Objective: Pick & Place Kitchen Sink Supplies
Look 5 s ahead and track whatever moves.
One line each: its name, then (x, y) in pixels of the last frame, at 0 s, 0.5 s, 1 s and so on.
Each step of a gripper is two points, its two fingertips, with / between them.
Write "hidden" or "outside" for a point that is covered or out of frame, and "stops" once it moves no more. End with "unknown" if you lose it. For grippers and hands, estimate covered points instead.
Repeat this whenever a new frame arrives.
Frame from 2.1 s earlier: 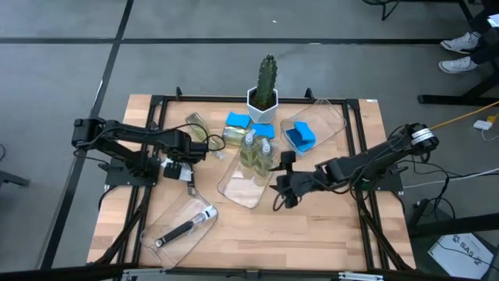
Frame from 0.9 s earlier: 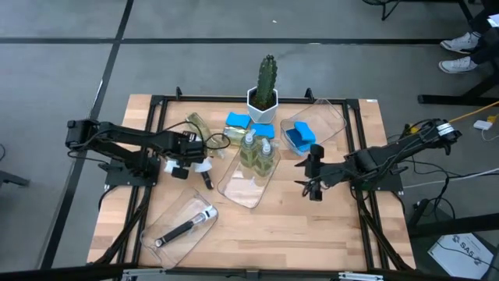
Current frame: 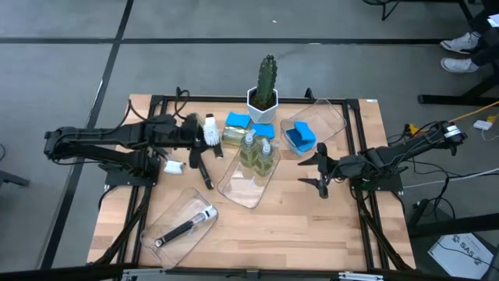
black-handled dish brush: (214, 137) (215, 161) (211, 201) (196, 210) (189, 212) (189, 211) (189, 211) (184, 216) stops
robot's left gripper: (220, 138)/(220, 143) (225, 163)/(223, 168) (214, 208)/(213, 212) (196, 205)/(198, 210) (190, 209)/(192, 213) (190, 207)/(194, 212) (191, 205)/(195, 210) (184, 216)/(186, 219) (182, 212)/(187, 219) (181, 212)/(185, 219) (168, 191)/(170, 194)

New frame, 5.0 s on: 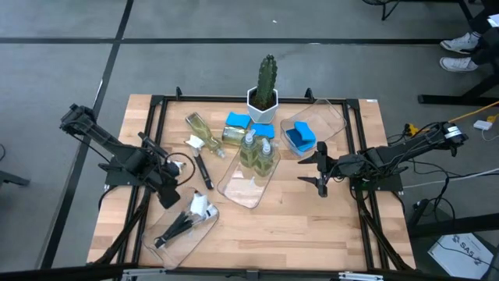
robot's left gripper: (168, 191)/(170, 194) (190, 166)/(190, 166) (208, 156)/(208, 156) (203, 163)/(203, 163) (202, 159)/(209, 161) (218, 149)/(225, 152) (225, 149)/(230, 153) (227, 145)/(227, 154) (226, 144)/(225, 152) (226, 146)/(224, 153) (223, 145)/(222, 150)

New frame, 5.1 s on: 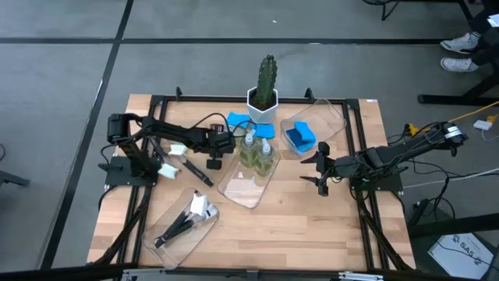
green soap pump bottle: hidden hidden hidden (206, 138) (226, 155) (251, 173) (258, 176) (260, 174) (258, 173) (257, 172) (253, 171)
robot's left gripper: (222, 144)/(222, 149) (218, 136)/(219, 141) (223, 126)/(225, 132) (225, 128)/(227, 134) (239, 148)/(239, 155) (262, 165)/(262, 171) (270, 168)/(270, 174) (271, 164)/(272, 172) (269, 159)/(270, 168) (262, 156)/(264, 168) (252, 150)/(255, 162)

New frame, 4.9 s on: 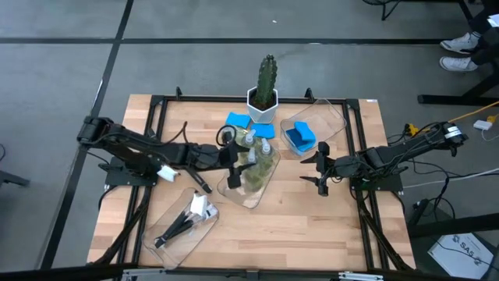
green soap pump bottle: (253, 171) (253, 171) (252, 175) (252, 179) (254, 181) (258, 181) stops
robot's left gripper: (253, 150)/(255, 163) (251, 151)/(253, 163) (243, 148)/(246, 161) (239, 151)/(241, 163) (241, 173)/(241, 177) (249, 179)/(249, 180) (252, 177)/(252, 177) (242, 158)/(242, 158) (229, 132)/(229, 133) (234, 128)/(235, 131) (237, 122)/(240, 133)

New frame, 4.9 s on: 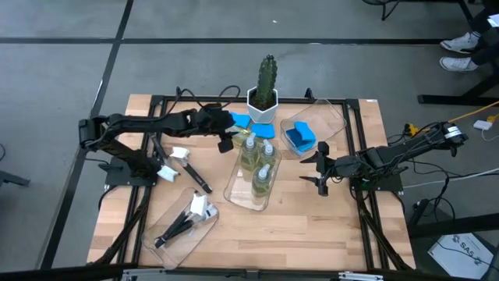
green soap pump bottle: (242, 137) (242, 137) (242, 137) (242, 137) (242, 137) (235, 137) (226, 139) (217, 140) stops
blue sponge: (238, 120) (238, 120) (238, 120) (238, 120) (238, 120) (235, 118) (230, 116) (226, 113) stops
blue sponge: (263, 130) (263, 130) (263, 130) (263, 130) (263, 130) (259, 128) (252, 123) (245, 119) stops
robot's left gripper: (236, 123)/(239, 132) (235, 123)/(238, 134) (238, 124)/(240, 136) (239, 125)/(240, 137) (238, 130)/(238, 141) (236, 130)/(238, 140) (226, 133)/(231, 143) (202, 138)/(209, 147) (205, 137)/(212, 146) (216, 130)/(222, 140) (216, 128)/(225, 142)

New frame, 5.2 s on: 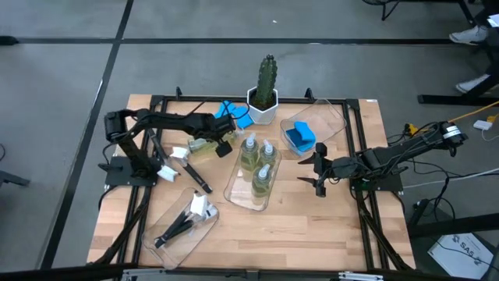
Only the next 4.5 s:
green soap pump bottle: (214, 140) (211, 141) (207, 141) (211, 139) (218, 135) (232, 145) (249, 176) (253, 180) (246, 183) (240, 180)
robot's left gripper: (217, 130)/(225, 144) (217, 135)/(222, 145) (213, 137)/(217, 144) (210, 125)/(216, 132) (222, 123)/(229, 130) (231, 140)/(238, 148) (256, 166)/(260, 178) (260, 172)/(263, 183) (257, 177)/(257, 188) (245, 171)/(246, 182)

